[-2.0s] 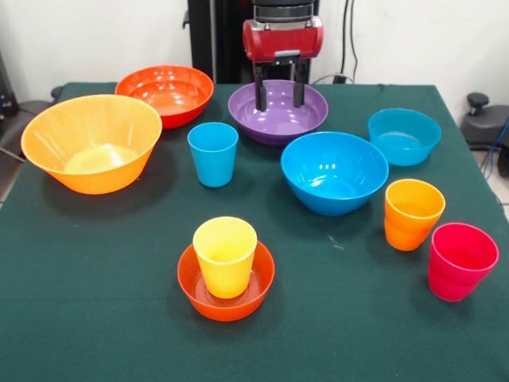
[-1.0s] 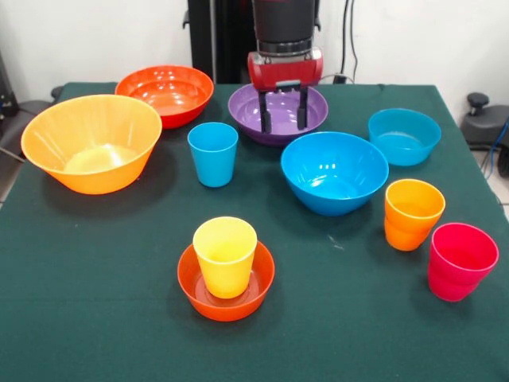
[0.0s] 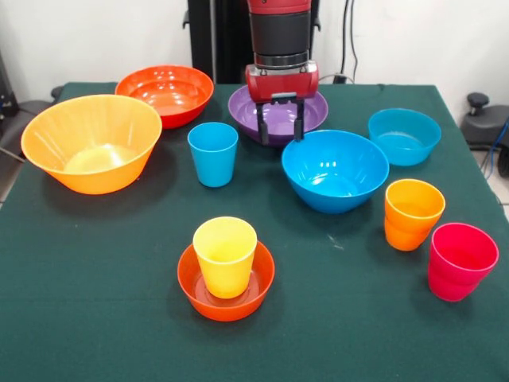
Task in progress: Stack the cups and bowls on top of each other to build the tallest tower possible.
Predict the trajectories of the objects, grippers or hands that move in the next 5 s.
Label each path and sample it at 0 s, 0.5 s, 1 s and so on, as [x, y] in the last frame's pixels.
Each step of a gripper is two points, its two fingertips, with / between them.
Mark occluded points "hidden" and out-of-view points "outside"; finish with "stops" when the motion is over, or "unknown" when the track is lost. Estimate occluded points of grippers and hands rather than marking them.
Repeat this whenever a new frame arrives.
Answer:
large blue bowl: [336, 170] [336, 170] [328, 169] [324, 169] [331, 170] [337, 171] [337, 171] [337, 171] [337, 171] [340, 170] [347, 168]
gripper: [299, 140]/[273, 143] [294, 141]/[268, 143] [292, 145]/[266, 147] [294, 147]/[269, 148] [292, 146]/[266, 147] [293, 140]/[264, 141] [295, 142]/[267, 143] [302, 148]/[275, 149] [309, 150]/[282, 151] [314, 151]/[288, 153] [304, 153]/[304, 153]

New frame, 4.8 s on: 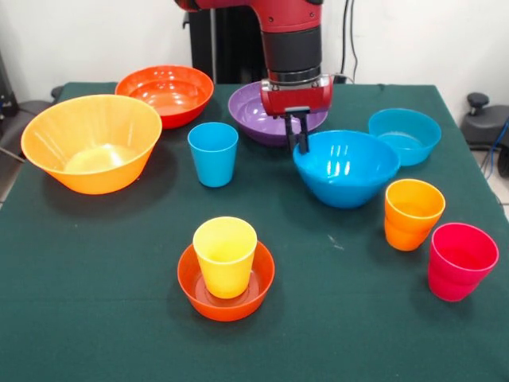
large blue bowl: [346, 168] [349, 168] [336, 153] [296, 137] [304, 114] [331, 100] [350, 113] [347, 127] [325, 144] [296, 166] [272, 167]
gripper: [304, 153]/[302, 153] [306, 153]/[306, 153] [301, 140]/[301, 140] [250, 118]/[250, 118] [241, 106]/[241, 106] [290, 78]/[290, 78] [322, 82]/[322, 82] [289, 105]/[289, 105] [264, 117]/[264, 117] [236, 145]/[236, 145] [210, 151]/[210, 151]

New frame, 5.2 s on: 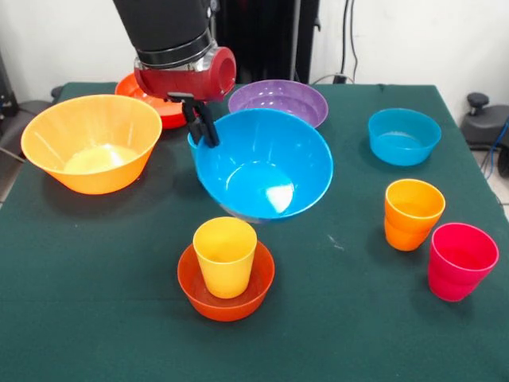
large blue bowl: [263, 166] [283, 162] [294, 160] [288, 160] [288, 175] [282, 178] [279, 178] [287, 180] [271, 187] [255, 187] [239, 185]
gripper: [211, 145]/[211, 145] [228, 144]/[228, 144] [233, 144]/[233, 144] [227, 146]/[227, 146] [230, 162]/[230, 162] [223, 166]/[223, 166] [223, 166]/[223, 166] [224, 169]/[224, 169] [206, 177]/[206, 177] [190, 175]/[190, 175] [177, 174]/[177, 174]

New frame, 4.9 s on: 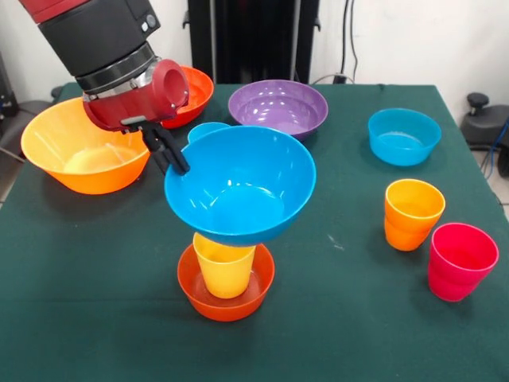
large blue bowl: [240, 185] [235, 185] [235, 182] [234, 178] [231, 177] [231, 177] [239, 187] [239, 197] [235, 201] stops
gripper: [181, 174]/[181, 174] [174, 173]/[174, 173] [173, 171]/[173, 171] [174, 167]/[174, 167] [171, 167]/[171, 167] [173, 168]/[173, 168] [180, 177]/[180, 177] [180, 188]/[180, 188] [174, 191]/[174, 191] stops

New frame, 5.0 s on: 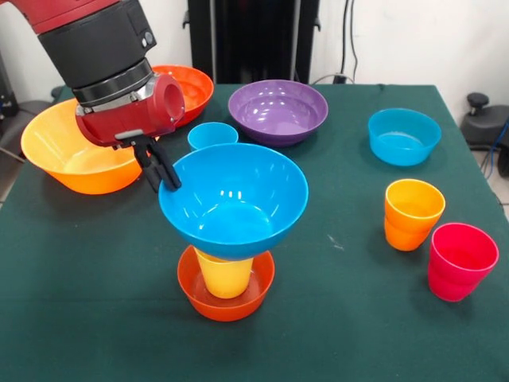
large blue bowl: [233, 201] [231, 200] [227, 199] [220, 199] [220, 199] [222, 198] [224, 198] [228, 200] [232, 201] stops
gripper: [172, 190]/[172, 190] [169, 190]/[169, 190] [163, 188]/[163, 188] [157, 188]/[157, 188] [157, 188]/[157, 188] [159, 187]/[159, 187] [161, 187]/[161, 187] [167, 190]/[167, 190] [172, 192]/[172, 192] stops

